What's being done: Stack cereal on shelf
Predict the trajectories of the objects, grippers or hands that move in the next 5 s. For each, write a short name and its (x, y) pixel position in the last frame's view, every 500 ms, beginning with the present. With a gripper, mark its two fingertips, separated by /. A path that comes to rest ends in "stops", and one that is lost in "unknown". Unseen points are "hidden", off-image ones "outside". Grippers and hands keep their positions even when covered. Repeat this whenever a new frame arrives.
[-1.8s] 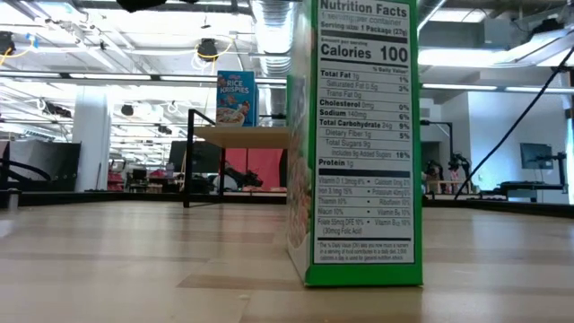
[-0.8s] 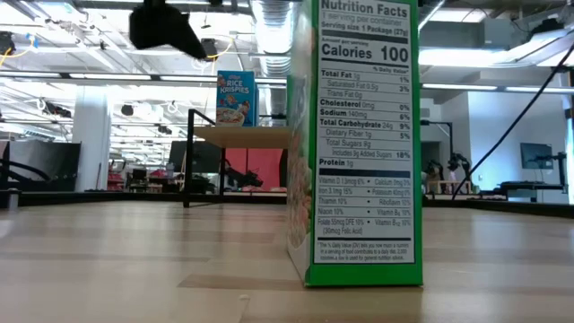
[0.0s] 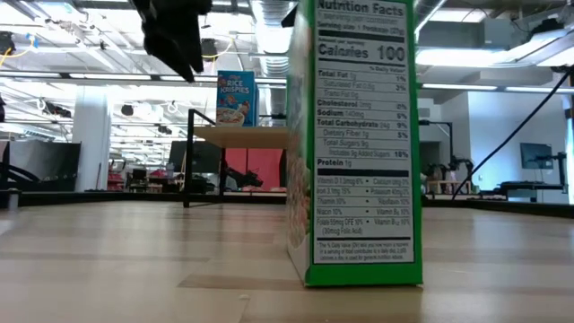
green Apple Jacks cereal box: (352, 137) (352, 137) (353, 137) (354, 137) (354, 137) (354, 137) (354, 137) (324, 136) (244, 162) (172, 217) (172, 217)
robot's left gripper: (193, 79)/(200, 70) (169, 34)/outside (145, 27)/outside (140, 30)/outside (133, 35)/outside (134, 37)/outside (134, 37)/outside (133, 37)/outside (136, 39)/outside (127, 28)/outside (127, 28)/outside
robot's right gripper: (278, 29)/(290, 45) outside outside outside outside outside outside/(399, 1) outside/(385, 10) outside/(350, 1) outside/(308, 6) outside/(284, 27)

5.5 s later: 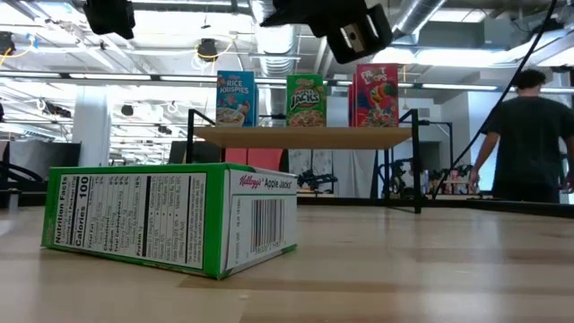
green Apple Jacks cereal box: (172, 217) (172, 217) (172, 217) (172, 217) (172, 217) (172, 217) (172, 217) (172, 217) (174, 217) (182, 217) (188, 215)
robot's left gripper: (134, 35)/outside (139, 40)/(133, 3) stops
robot's right gripper: outside/(264, 23) outside/(237, 18) (199, 5)/(232, 57) outside/(243, 59) (203, 24)/(265, 120) (215, 58)/(276, 145) (208, 118)/(275, 192) (226, 135)/(286, 197) (226, 161)/(288, 213) (230, 183)/(290, 225) (249, 192)/(274, 212)

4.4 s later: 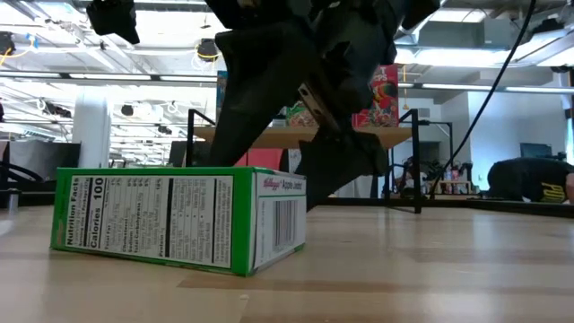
green Apple Jacks cereal box: (181, 217) (187, 215) (192, 214) (182, 171) (228, 66) (280, 55) (302, 61) (302, 78) (302, 94) stops
robot's right gripper: (227, 180)/(291, 226) (248, 192)/(277, 214) (251, 176)/(262, 185) (241, 151)/(241, 152) (263, 64)/(263, 64) (302, 38)/(302, 38) (327, 66)/(327, 66) (324, 79)/(325, 79) (312, 92)/(313, 92) (307, 98)/(310, 98) (304, 100)/(315, 100)

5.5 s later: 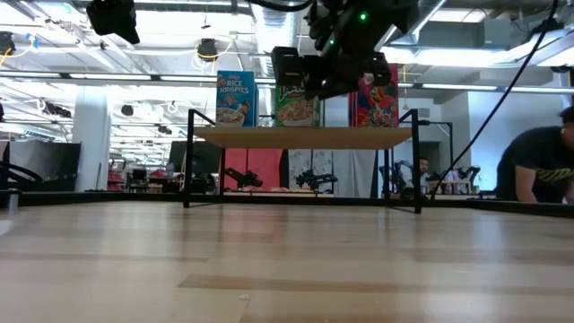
robot's right gripper: (304, 100)/(317, 100) (301, 88)/(314, 91) (252, 78)/(263, 84) (257, 93)/(268, 97) (274, 105)/(286, 107) (287, 112)/(299, 114) (286, 108)/(298, 110) (246, 87)/(258, 92) (251, 92)/(264, 94) (264, 96)/(276, 97) (250, 90)/(263, 93)

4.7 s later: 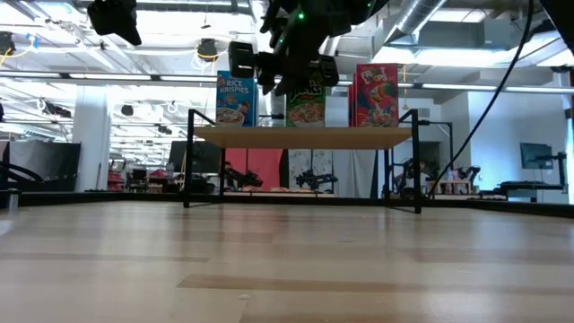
robot's left gripper: (141, 41)/(136, 6) (141, 41)/(136, 6) (141, 41)/(136, 6) (146, 42)/(143, 10) (137, 37)/outside (95, 24)/outside (58, 22)/outside outside outside outside outside
robot's right gripper: (263, 97)/(276, 98) (237, 69)/(250, 72) (225, 9)/(239, 15) outside outside outside outside outside stops

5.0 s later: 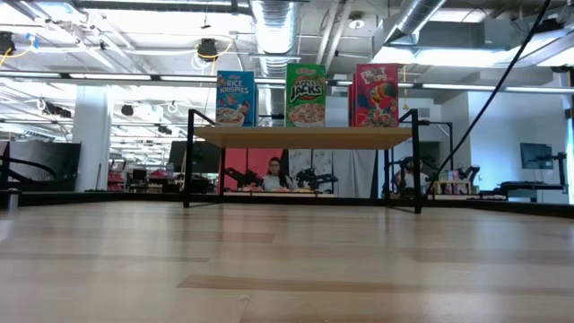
blue Rice Krispies cereal box: hidden hidden hidden hidden (74, 45) (115, 41) (167, 37) (196, 38) (211, 41) (217, 52) (209, 58)
robot's left gripper: outside outside outside outside (48, 16)/outside (151, 18)/outside (173, 26)/(175, 10) (194, 25)/(194, 16) (207, 33)/(205, 30) (215, 39)/(212, 37) (208, 45)/(205, 43)

